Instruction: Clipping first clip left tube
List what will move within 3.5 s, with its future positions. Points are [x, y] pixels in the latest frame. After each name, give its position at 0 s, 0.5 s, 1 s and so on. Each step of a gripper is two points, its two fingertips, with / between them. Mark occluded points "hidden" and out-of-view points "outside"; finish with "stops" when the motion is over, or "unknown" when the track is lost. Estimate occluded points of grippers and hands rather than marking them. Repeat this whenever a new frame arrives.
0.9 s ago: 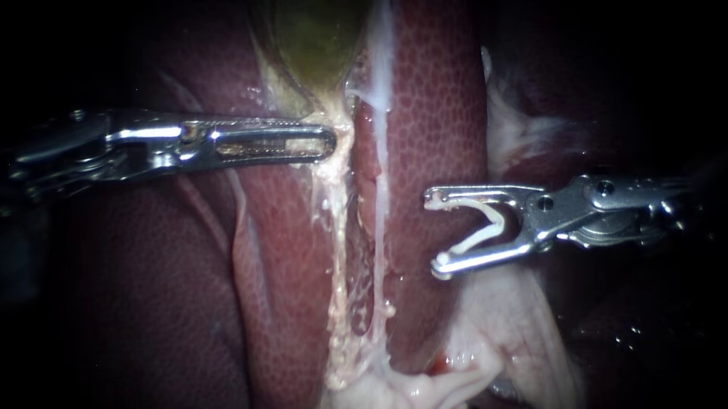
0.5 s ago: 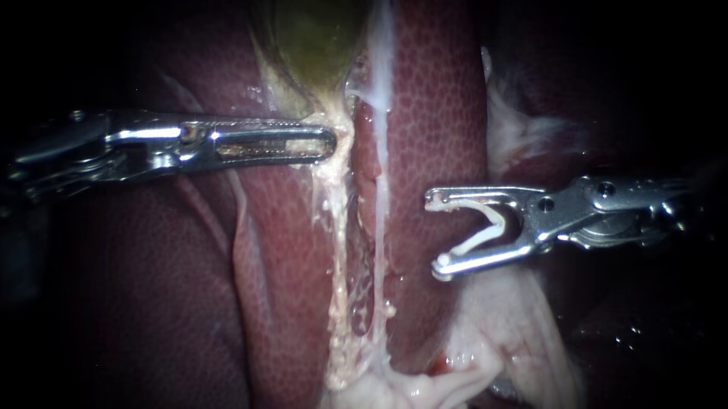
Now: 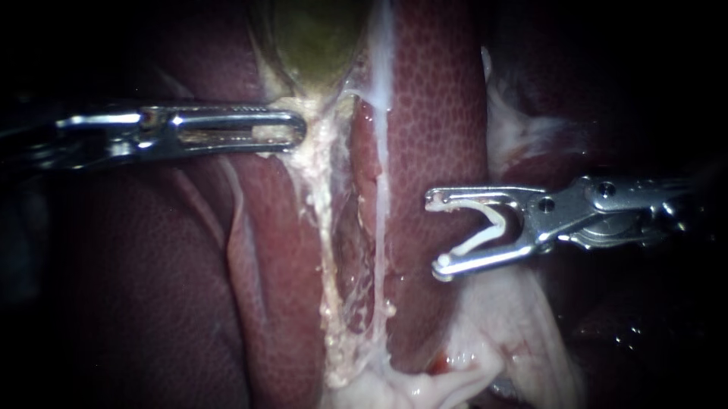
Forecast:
white surgical clip: [472, 228] [474, 229] [400, 246] [332, 259] [321, 271] [307, 286] [291, 296] [282, 294]
gallbladder neck with cream-coloured duct: [324, 222] [284, 210] [286, 211] [286, 211] [283, 212] stops
left gripper: [306, 130]/[301, 122] [247, 102]/[242, 93] [250, 105]/[245, 96] [251, 108]/[247, 99] [254, 109]/[249, 100] [257, 109]/[252, 100] [261, 110]/[256, 100] [263, 110]/[258, 101]
right gripper: [428, 199]/[436, 273] [430, 200]/[438, 274] [359, 217]/[365, 288] [296, 231]/[298, 299] [282, 243]/[287, 312] [268, 260]/[274, 327] [253, 272]/[261, 338] [245, 270]/[253, 335]

